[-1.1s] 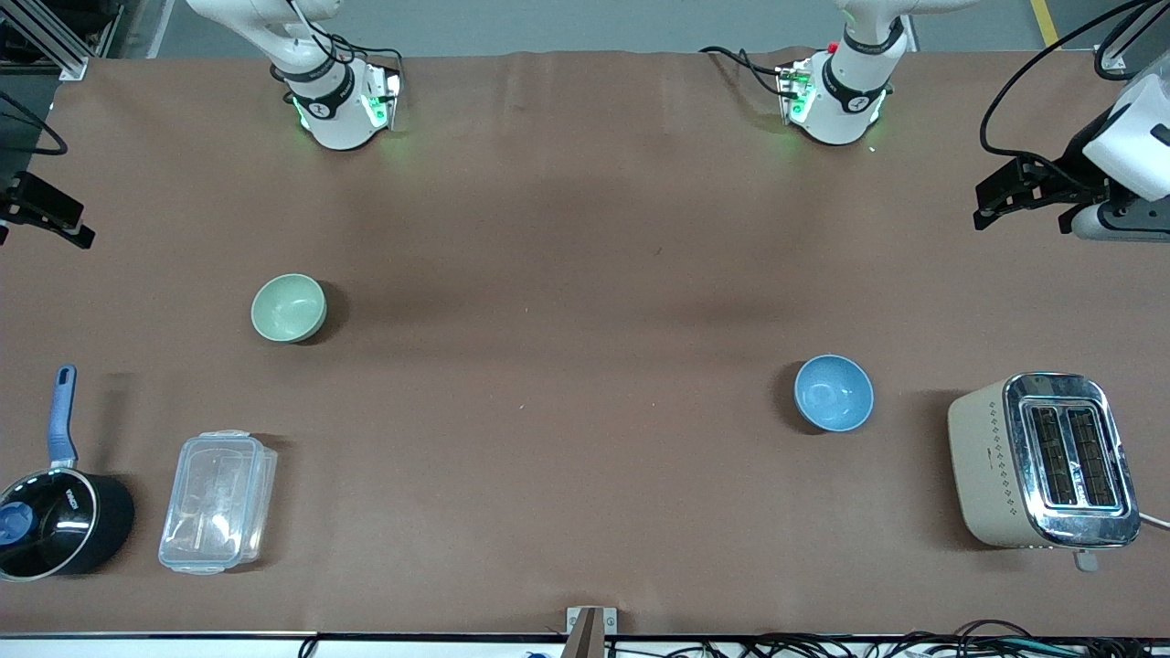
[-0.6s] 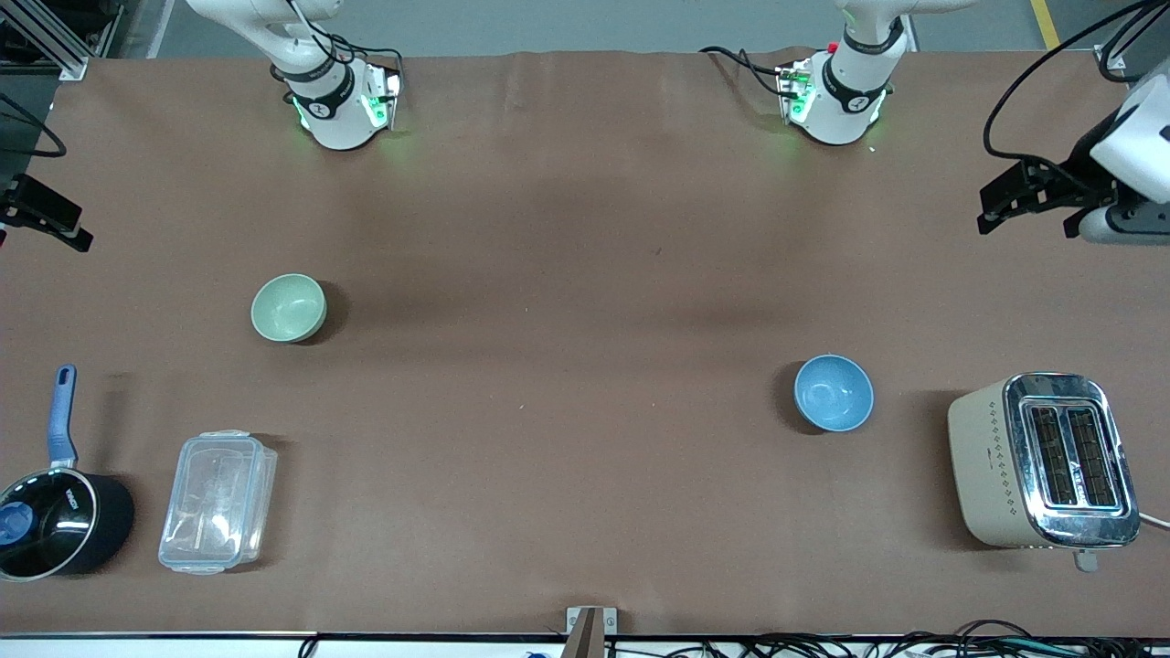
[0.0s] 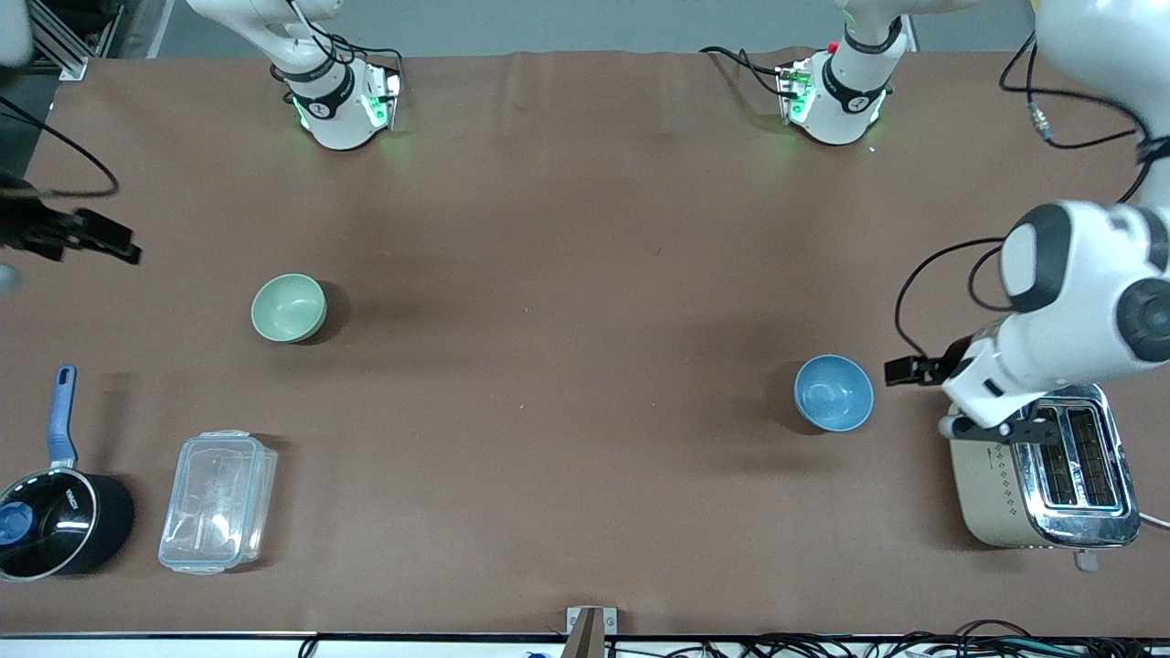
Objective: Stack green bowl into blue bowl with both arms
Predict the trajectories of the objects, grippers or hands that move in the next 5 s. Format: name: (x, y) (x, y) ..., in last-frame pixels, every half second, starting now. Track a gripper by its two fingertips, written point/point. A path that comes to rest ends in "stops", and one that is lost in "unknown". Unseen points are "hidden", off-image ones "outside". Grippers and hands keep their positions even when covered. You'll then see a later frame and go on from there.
green bowl: (289, 307) (289, 307) (289, 307) (286, 311) (283, 315) (280, 320) (379, 319) (482, 322) (548, 335) (575, 345) (572, 362)
blue bowl: (834, 393) (830, 392) (826, 390) (761, 381) (677, 370) (593, 359) (581, 358) stops
robot's left gripper: (892, 379)/(951, 382) (846, 392)/(894, 394) (848, 390)/(861, 390) (812, 399)/(816, 399) (693, 373)/(697, 373) (621, 358)/(624, 357) (607, 359)/(614, 358) (660, 396)/(703, 391) (854, 397)/(922, 387) (950, 324)/(1032, 319) (1008, 252)/(1091, 256)
robot's right gripper: (63, 253)/(134, 256) (183, 302)/(237, 304) (221, 305)/(265, 308) (245, 314)/(273, 316) (254, 314)/(257, 314) (243, 316)/(246, 317) (337, 312)/(340, 313) (451, 308)/(454, 309) (522, 318)/(525, 319) (543, 326)/(545, 327) (538, 345)/(540, 346)

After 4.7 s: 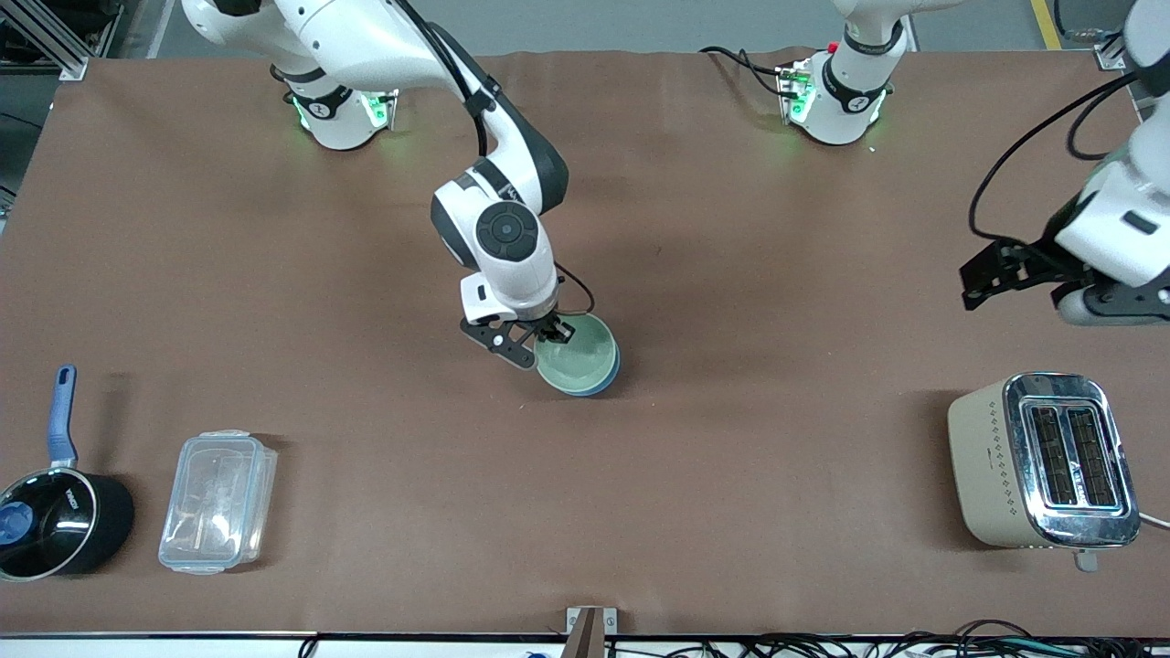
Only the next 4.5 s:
robot's left gripper: (969, 304)/(1051, 303) (1001, 224)/(1084, 228) (992, 204)/(1075, 208) (987, 205)/(1069, 210) stops
robot's right gripper: (541, 334)/(543, 335) (538, 345)/(540, 346) (550, 337)/(552, 338) (551, 338)/(553, 340) (530, 341)/(554, 356) (405, 336)/(457, 362) (199, 302)/(263, 324) outside/(71, 232) stops

